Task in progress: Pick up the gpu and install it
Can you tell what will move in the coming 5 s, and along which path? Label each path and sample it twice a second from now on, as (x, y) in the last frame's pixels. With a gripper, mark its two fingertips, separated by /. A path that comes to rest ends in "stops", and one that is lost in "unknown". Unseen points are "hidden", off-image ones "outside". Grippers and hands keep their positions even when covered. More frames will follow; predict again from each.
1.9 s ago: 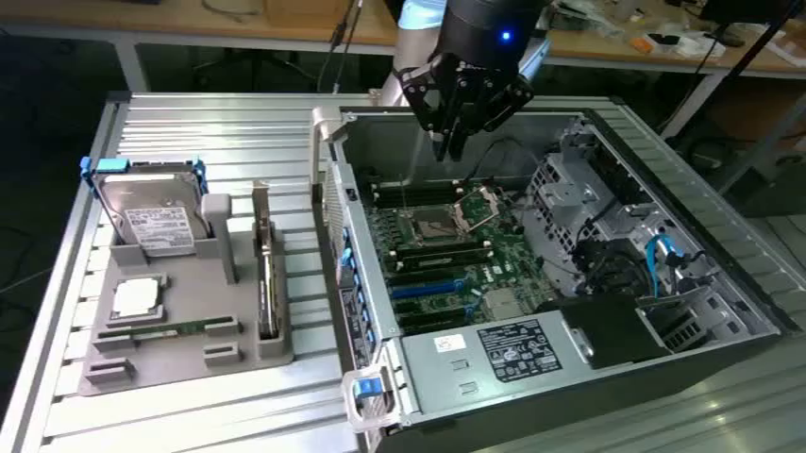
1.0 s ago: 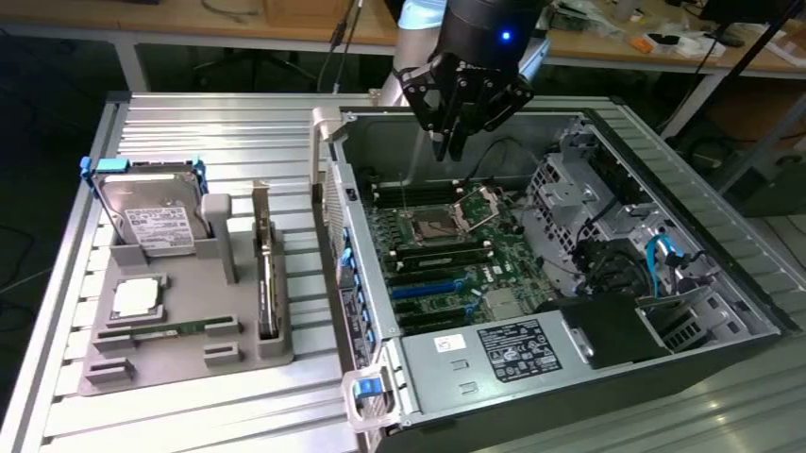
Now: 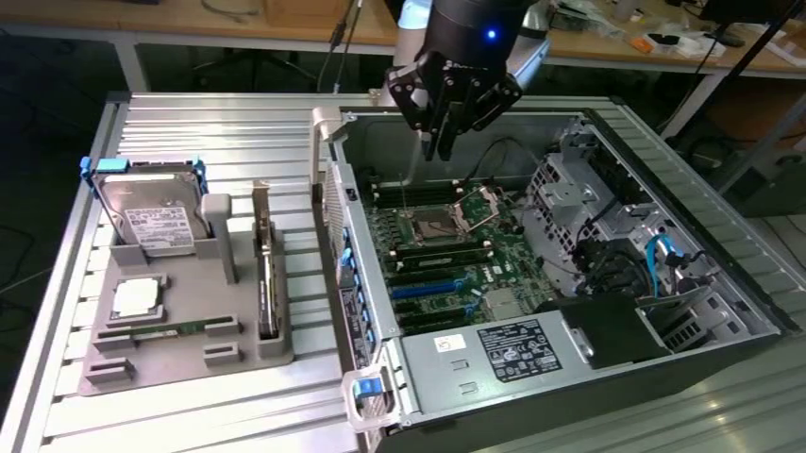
gripper: (442, 153)/(428, 153) (436, 153)/(422, 153) (431, 153)/(417, 153) (426, 153)/(412, 153) (421, 153)/(407, 152) (416, 152)/(402, 152) (410, 152)/(396, 152) (399, 152)/(385, 152) (385, 152)/(370, 152) (377, 152)/(362, 152) (377, 152)/(362, 152)

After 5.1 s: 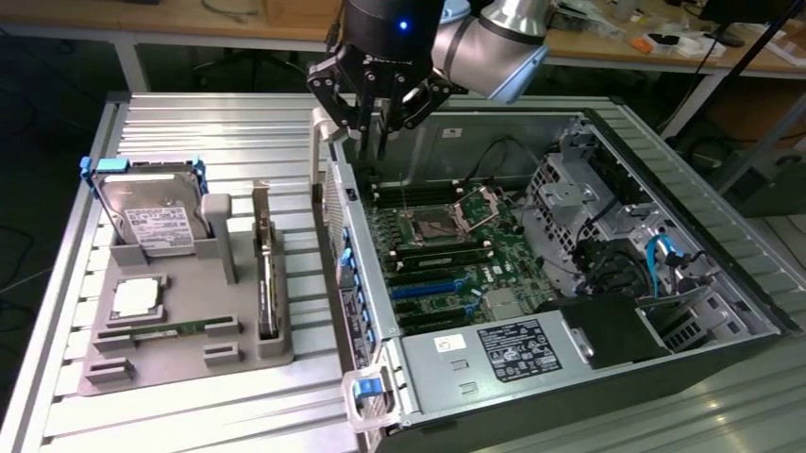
gripper: (377, 152)/(362, 152) (377, 152)/(362, 152) (374, 152)/(365, 152) (370, 152)/(369, 152) (370, 152)/(369, 152) (367, 152)/(367, 152) (364, 151)/(364, 151) (361, 150)/(360, 150) (357, 149)/(356, 149) (353, 147)/(352, 147) (346, 145)/(346, 145)

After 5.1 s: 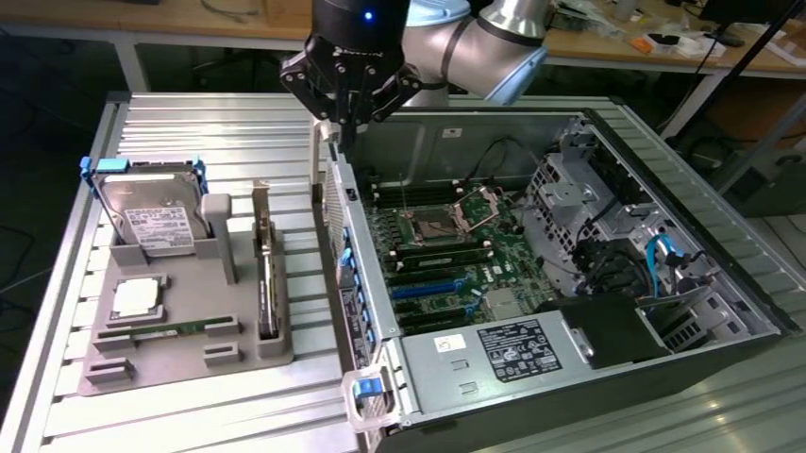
gripper: (345, 145)/(345, 145) (339, 143)/(339, 143) (334, 142)/(333, 142) (326, 139)/(326, 139) (320, 137)/(319, 137) (311, 137)/(310, 137) (302, 137)/(301, 137) (295, 138)/(294, 138) (284, 138)/(283, 138) (277, 139)/(277, 139) (273, 139)/(273, 139)

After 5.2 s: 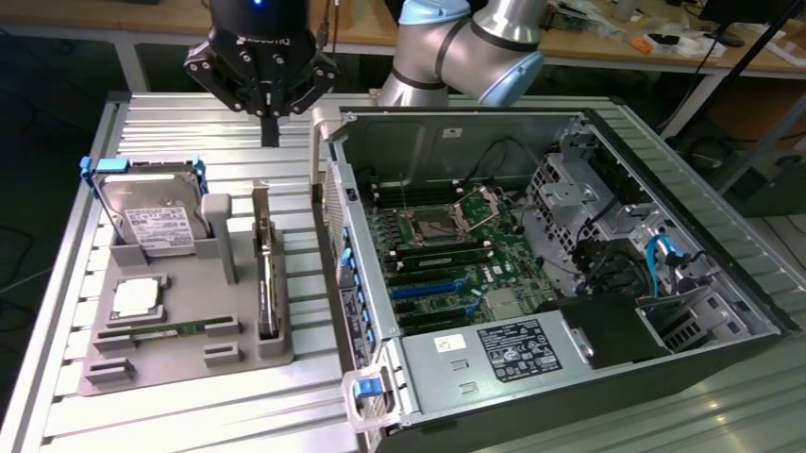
gripper: (272, 139)/(271, 139) (268, 139)/(267, 139) (265, 139)/(265, 139) (262, 139)/(261, 139) (258, 139)/(257, 139) (258, 139)/(257, 139) (258, 139)/(257, 139) (269, 139)/(245, 139) (280, 138)/(234, 137) stops

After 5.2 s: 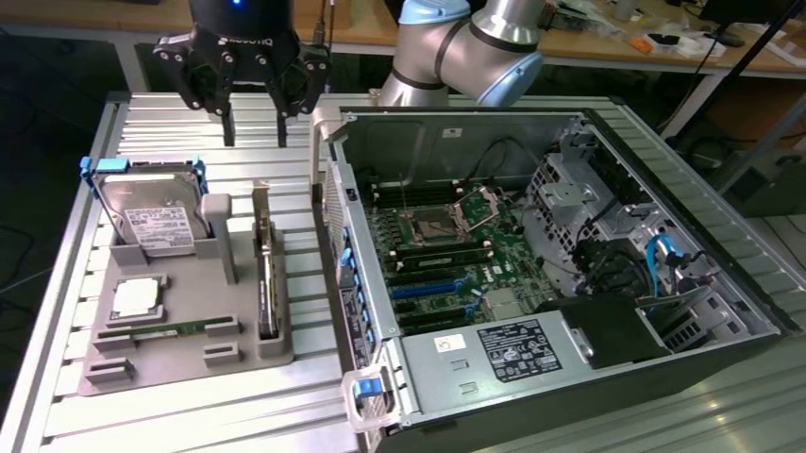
gripper: (280, 139)/(234, 138) (280, 140)/(234, 139) (280, 141)/(234, 140) (280, 142)/(234, 141) (280, 143)/(234, 142) (280, 146)/(234, 145) (280, 149)/(234, 149) (281, 157)/(234, 156) (282, 165)/(234, 164) (282, 173)/(233, 173) (283, 183)/(233, 183)

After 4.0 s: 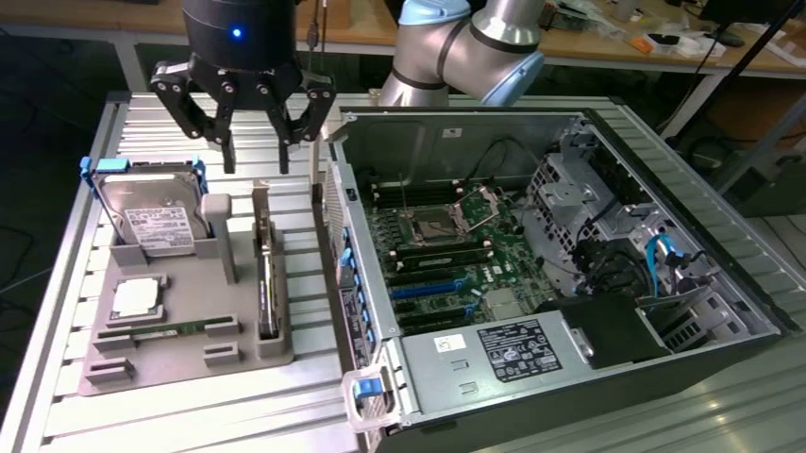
gripper: (282, 165)/(234, 164) (282, 173)/(233, 173) (283, 183)/(233, 183) (283, 189)/(233, 189) (283, 194)/(233, 195) (282, 200)/(231, 200) (282, 204)/(231, 205) (282, 208)/(232, 208) (282, 214)/(233, 215) (282, 220)/(233, 221) (282, 227)/(234, 228)

